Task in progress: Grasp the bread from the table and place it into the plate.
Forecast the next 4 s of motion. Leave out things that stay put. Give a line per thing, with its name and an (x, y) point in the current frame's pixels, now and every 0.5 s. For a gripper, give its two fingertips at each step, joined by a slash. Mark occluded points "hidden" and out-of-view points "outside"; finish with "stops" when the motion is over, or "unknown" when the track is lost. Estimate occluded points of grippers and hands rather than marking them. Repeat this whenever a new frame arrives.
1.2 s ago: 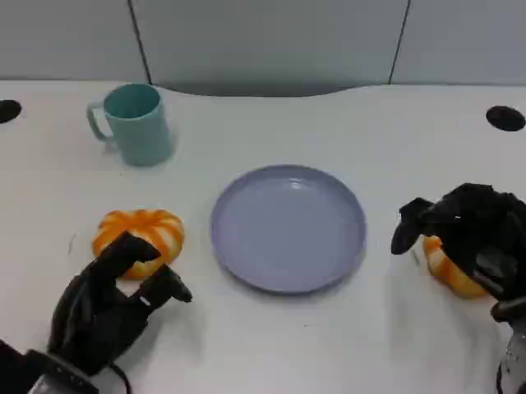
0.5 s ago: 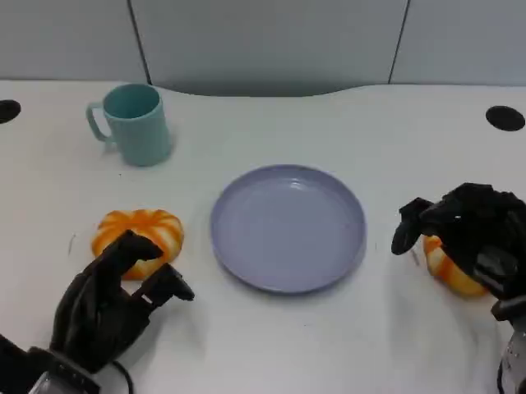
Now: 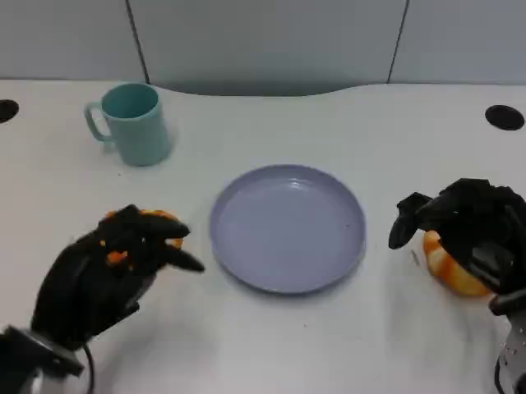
orange striped bread: (138, 242) (138, 242) (138, 242) (140, 231) (168, 210) (232, 198) (297, 186) (277, 240) (288, 248)
left robot hand: (202, 268)/(187, 231) (157, 230)/(164, 122) (159, 253)/(155, 182) (165, 242)/(163, 201) (188, 231)/(197, 185) (244, 226)/(261, 169) (300, 222)/(325, 152) (245, 224)/(236, 150) (185, 240)/(141, 195)
right robot hand: (393, 245)/(401, 210) (389, 242)/(398, 207) (387, 244)/(394, 206) (384, 241)/(389, 200) (380, 227)/(385, 187) (372, 217)/(379, 178) (365, 207)/(373, 168) (376, 224)/(380, 184) (389, 237)/(390, 197)

